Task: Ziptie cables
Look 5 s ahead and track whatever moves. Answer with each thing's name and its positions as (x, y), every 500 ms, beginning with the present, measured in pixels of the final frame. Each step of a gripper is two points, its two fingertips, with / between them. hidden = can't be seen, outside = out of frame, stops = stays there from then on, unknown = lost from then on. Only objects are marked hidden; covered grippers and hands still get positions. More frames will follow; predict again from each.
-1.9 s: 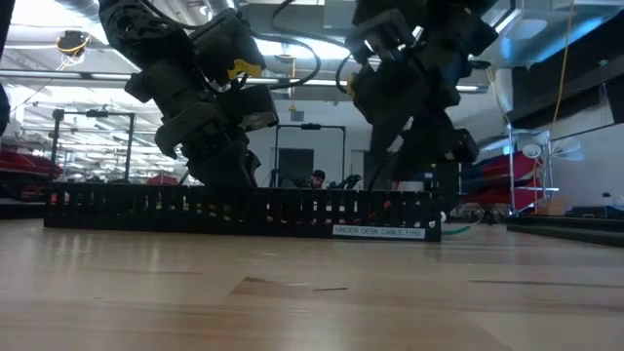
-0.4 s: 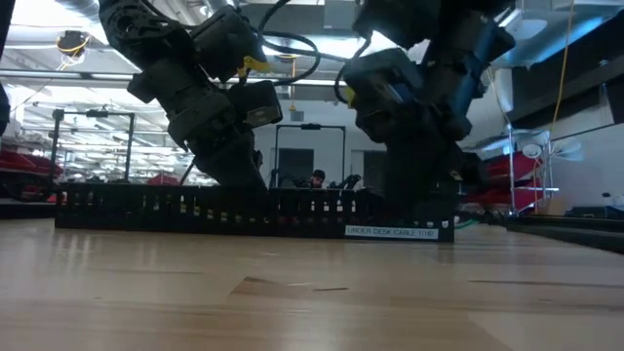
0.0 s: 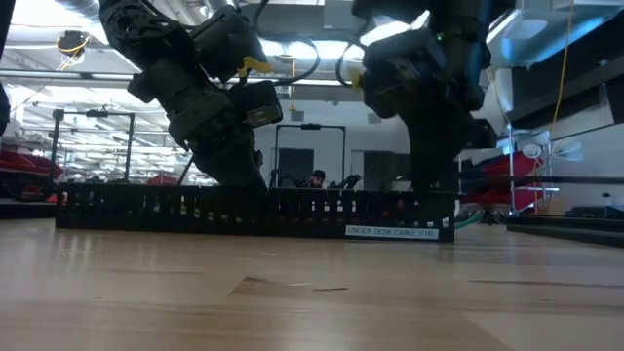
black slotted cable tray: (254, 213) (254, 213) (254, 213) (254, 213) (254, 213) (254, 213) (254, 213) (254, 213) (254, 213) (241, 212) (187, 211)
long black zip tie: (470, 181) (463, 193) (463, 199) (467, 232) (463, 249) (419, 141) (414, 130) (439, 152) (465, 183) (478, 233) (419, 227)
thin black zip tie: (186, 170) (185, 169) (185, 169) (180, 165) (177, 164) (178, 164) (178, 164) (182, 163) (184, 161) (172, 153) (134, 135)
red cable: (291, 210) (291, 210) (291, 210) (291, 210) (291, 210) (291, 210) (291, 210) (293, 210) (294, 209) (279, 207) (223, 206)
green cable: (288, 221) (288, 221) (288, 221) (288, 220) (289, 219) (288, 221) (288, 221) (288, 220) (288, 219) (277, 219) (233, 218)
white cable: (282, 211) (282, 211) (282, 211) (282, 211) (282, 211) (282, 211) (282, 211) (282, 211) (282, 211) (270, 210) (225, 210)
yellow cable: (278, 215) (278, 215) (278, 215) (278, 215) (278, 215) (278, 215) (278, 215) (278, 215) (278, 215) (266, 215) (222, 214)
robot's left gripper: (271, 216)/(269, 214) (271, 216)/(269, 214) (271, 216)/(269, 214) (271, 216)/(269, 214) (272, 216)/(269, 214) (270, 216)/(268, 215) (270, 216)/(268, 215) (270, 217)/(268, 215) (270, 217)/(267, 215) (276, 181)/(274, 178) (284, 153)/(281, 147)
robot's right gripper: (420, 191)/(420, 191) (393, 199)/(393, 199) (385, 200)/(385, 200) (379, 249)/(379, 249) (378, 250)/(382, 251) (402, 143)/(412, 155) (380, 120)/(392, 129) (410, 182)/(418, 185) (459, 199)/(459, 199) (448, 247)/(448, 247) (390, 230)/(391, 230)

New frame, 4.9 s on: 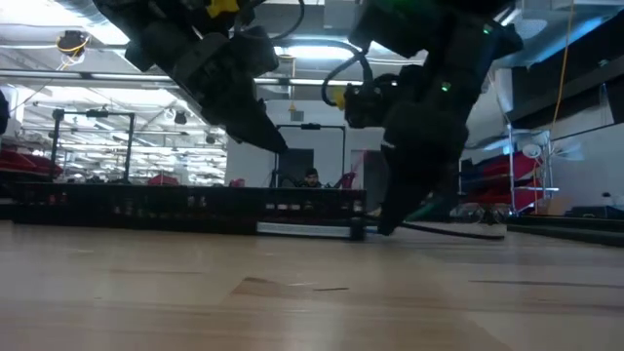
black slotted cable tray: (189, 211) (180, 211) (180, 211) (193, 211) (209, 211) (224, 212) stops
long black tray cover: (569, 230) (569, 230) (569, 230) (569, 230) (569, 230) (569, 230) (569, 230) (569, 231) (568, 233) (568, 232) (549, 210)
long black zip tie: (419, 227) (419, 227) (419, 227) (436, 227) (457, 227) (478, 227) stops
thin black zip tie: (135, 135) (130, 136) (130, 136) (142, 139) (157, 144) (173, 149) stops
red cable: (224, 206) (219, 206) (219, 206) (237, 207) (260, 209) (283, 212) stops
green cable: (234, 218) (227, 218) (227, 218) (243, 220) (262, 222) (281, 223) stops
white cable: (226, 210) (219, 210) (219, 210) (237, 210) (260, 212) (283, 213) stops
yellow cable: (223, 214) (216, 214) (216, 214) (234, 214) (257, 215) (279, 215) stops
blue cable: (216, 223) (209, 223) (209, 223) (224, 223) (243, 223) (261, 223) stops
robot's left gripper: (284, 153)/(281, 148) (274, 153)/(270, 142) (246, 178)/(242, 174) (254, 205)/(250, 204) (264, 204)/(262, 204) (270, 200)/(268, 199) (273, 198)/(273, 196) (273, 198)/(273, 195) (272, 198)/(272, 196) (271, 199)/(271, 196) (285, 166)/(285, 161)
robot's right gripper: (383, 231)/(385, 230) (417, 164)/(411, 170) (358, 101)/(367, 119) (345, 188)/(352, 188) (384, 236)/(386, 233) (430, 122)/(431, 129) (541, 196)/(574, 199) (536, 231)/(580, 236) (519, 237)/(559, 238) (513, 238)/(542, 239) (474, 209)/(496, 208)

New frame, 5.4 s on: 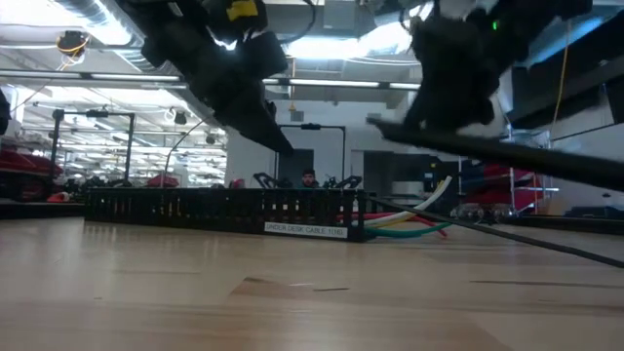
long black tray cover: (507, 155) (502, 123) (502, 122) (502, 124) (502, 129) (502, 122) (499, 141) (494, 171) (485, 194) (479, 203) (482, 186)
long black zip tie: (478, 227) (478, 227) (478, 227) (478, 227) (478, 227) (476, 229) (489, 221) (498, 216) stops
thin black zip tie: (173, 149) (173, 149) (173, 149) (173, 149) (173, 149) (174, 149) (168, 147) (164, 146) (164, 146) (164, 146) (158, 145)
robot's left gripper: (291, 156)/(286, 151) (320, 162)/(314, 158) (327, 175)/(320, 173) (333, 155)/(330, 146) (320, 175)/(304, 173) (324, 209)/(302, 210) (337, 212)/(322, 207) (348, 222)/(346, 212) (350, 221)/(347, 211) (349, 223)/(344, 217) (347, 225)/(341, 218)
robot's right gripper: (403, 132)/(416, 145) (405, 95)/(416, 119) (407, 94)/(416, 116) (410, 97)/(416, 116) (412, 100)/(416, 117) (408, 94)/(415, 116) (412, 88)/(418, 114) (401, 149)/(401, 162) (391, 184)/(391, 183) (387, 197)/(387, 196) (388, 175)/(389, 175)

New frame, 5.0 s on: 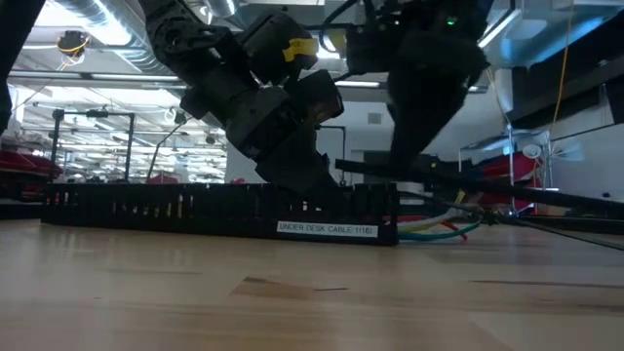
black slotted cable tray: (220, 211) (218, 211) (219, 211) (214, 212) (207, 212) (202, 212) (196, 212) (191, 212) (188, 212) (187, 212) (171, 211)
long black tray cover: (482, 186) (487, 184) (482, 202) (474, 204) (471, 204) (469, 203) (467, 202) (466, 201) (463, 194) (462, 190) (455, 191)
long black zip tie: (500, 218) (500, 218) (499, 222) (494, 224) (488, 227) (486, 227) (484, 227) (483, 227) (480, 227) (480, 227) (474, 231)
thin black zip tie: (158, 145) (156, 145) (155, 145) (150, 145) (146, 145) (141, 144) (136, 143) (132, 142) (130, 142) (130, 142) (120, 142)
red cable: (272, 213) (270, 213) (270, 213) (265, 214) (259, 214) (253, 213) (249, 213) (244, 213) (241, 213) (240, 213) (224, 212)
green cable: (277, 224) (275, 224) (274, 224) (269, 224) (262, 224) (256, 224) (252, 224) (247, 223) (243, 223) (243, 223) (226, 223)
white cable: (280, 215) (282, 215) (280, 216) (275, 216) (269, 216) (263, 216) (258, 216) (253, 215) (250, 215) (250, 214) (233, 214)
yellow cable: (272, 216) (270, 216) (268, 217) (263, 217) (257, 217) (252, 217) (247, 217) (242, 216) (239, 216) (238, 216) (221, 216)
blue cable: (254, 224) (253, 224) (253, 224) (248, 224) (241, 224) (236, 224) (230, 224) (225, 223) (222, 223) (221, 223) (205, 223)
robot's left gripper: (347, 225)/(341, 218) (347, 225)/(343, 219) (347, 225)/(341, 221) (348, 217)/(339, 214) (340, 212)/(329, 210) (340, 177)/(325, 169) (357, 181)/(350, 174) (329, 206)/(320, 204) (327, 209)/(317, 208) (316, 217)/(305, 216) (309, 211)/(295, 209)
robot's right gripper: (388, 175)/(389, 175) (406, 174)/(405, 176) (395, 201)/(397, 197) (391, 209)/(391, 207) (384, 207)/(384, 206) (384, 207)/(385, 206) (384, 207)/(384, 206) (374, 200)/(376, 201) (354, 152)/(360, 161) (306, 160)/(324, 165) (344, 154)/(355, 163)

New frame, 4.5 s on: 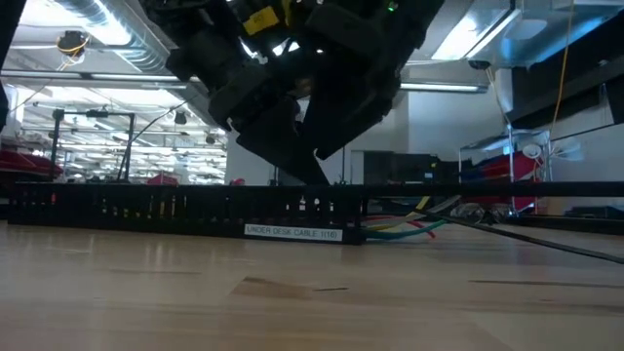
black slotted cable tray: (187, 212) (171, 211) (160, 211) (157, 210) (156, 210) (156, 210) (153, 210) (154, 210) (153, 210) (147, 210) (147, 210)
long black tray cover: (462, 190) (455, 191) (450, 193) (448, 197) (447, 200) (447, 200) (445, 200) (445, 200) (445, 198) (433, 191) (433, 191)
long black zip tie: (480, 227) (474, 231) (463, 233) (449, 232) (440, 230) (437, 229) (435, 229) (439, 230) stops
thin black zip tie: (130, 142) (120, 142) (112, 142) (108, 144) (105, 144) (105, 144) (103, 144) (103, 144) (100, 144) (91, 143) (88, 141)
red cable: (240, 213) (224, 212) (213, 212) (208, 211) (206, 211) (206, 211) (204, 211) (204, 211) (204, 211) (199, 211) (199, 211)
green cable: (243, 223) (226, 223) (215, 222) (211, 222) (209, 221) (209, 221) (206, 221) (207, 221) (207, 221) (202, 221) (202, 221)
white cable: (250, 214) (233, 214) (222, 214) (217, 214) (215, 214) (215, 214) (212, 214) (213, 214) (213, 214) (208, 213) (208, 213)
yellow cable: (238, 216) (221, 216) (210, 215) (206, 215) (203, 214) (203, 214) (201, 214) (201, 214) (201, 214) (196, 214) (196, 214)
blue cable: (221, 223) (205, 223) (194, 222) (190, 222) (188, 221) (188, 221) (186, 221) (187, 221) (186, 221) (181, 221) (181, 221)
robot's left gripper: (316, 217)/(305, 216) (309, 211)/(295, 209) (299, 196)/(283, 192) (299, 195)/(283, 191) (280, 149)/(255, 140) (247, 200)/(220, 199) (255, 200)/(234, 196) (253, 211)/(233, 208) (251, 213)/(231, 210) (246, 215)/(222, 212) (248, 214)/(224, 210)
robot's right gripper: (306, 160)/(324, 165) (344, 154)/(355, 163) (299, 169)/(323, 176) (285, 187)/(311, 188) (286, 188)/(313, 189) (287, 189)/(313, 189) (273, 165)/(301, 171) (288, 177)/(310, 181) (288, 192)/(304, 195) (247, 187)/(262, 193) (241, 189)/(252, 193)

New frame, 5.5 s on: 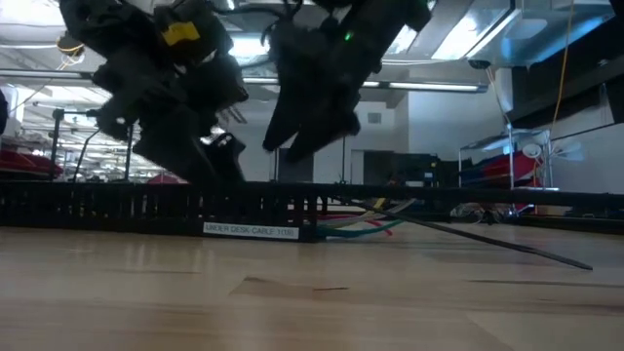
black slotted cable tray: (152, 210) (152, 210) (152, 210) (156, 209) (155, 209) (154, 209) (157, 210) (166, 210) (179, 210) (192, 210) (200, 211)
long black tray cover: (435, 195) (435, 195) (435, 195) (435, 195) (428, 190) (421, 189) (420, 191) (420, 191) (418, 189) stops
long black zip tie: (454, 232) (454, 232) (455, 232) (467, 232) (470, 231) (477, 234) (485, 235) (487, 235) hidden hidden hidden
red cable: (203, 211) (203, 211) (203, 211) (208, 211) (207, 211) (208, 211) (212, 212) (220, 212) (233, 212) (246, 212) (253, 213)
green cable: (207, 222) (207, 222) (207, 222) (212, 222) (212, 222) (214, 223) (217, 223) (226, 224) (241, 224) (256, 225) (265, 225)
white cable: (213, 214) (213, 214) (213, 214) (218, 213) (218, 213) (220, 214) (224, 214) (233, 215) (250, 215) (267, 216) (277, 216)
yellow cable: (201, 214) (201, 214) (201, 214) (206, 214) (205, 214) (206, 215) (210, 215) (218, 216) (233, 216) (247, 217) (255, 217)
blue cable: (186, 222) (186, 222) (187, 222) (190, 222) (189, 222) (190, 223) (193, 223) (202, 224) (216, 224) (230, 225) (239, 225)
robot's left gripper: (244, 205)/(215, 198) (218, 186)/(185, 180) (217, 221)/(184, 219) (219, 223)/(194, 221) (219, 222)/(194, 219) (221, 223)/(195, 220) (230, 223)/(192, 219) (168, 227)/(123, 227) (174, 232)/(145, 229) (207, 224)/(180, 218) (194, 209)/(154, 201)
robot's right gripper: (268, 149)/(287, 163) (285, 138)/(303, 154) (286, 156)/(304, 167) (292, 193)/(309, 198) (267, 199)/(284, 204) (216, 196)/(241, 205) (214, 201)/(239, 209) (223, 208)/(247, 215) (209, 198)/(234, 208) (179, 189)/(208, 201) (193, 206)/(220, 214)

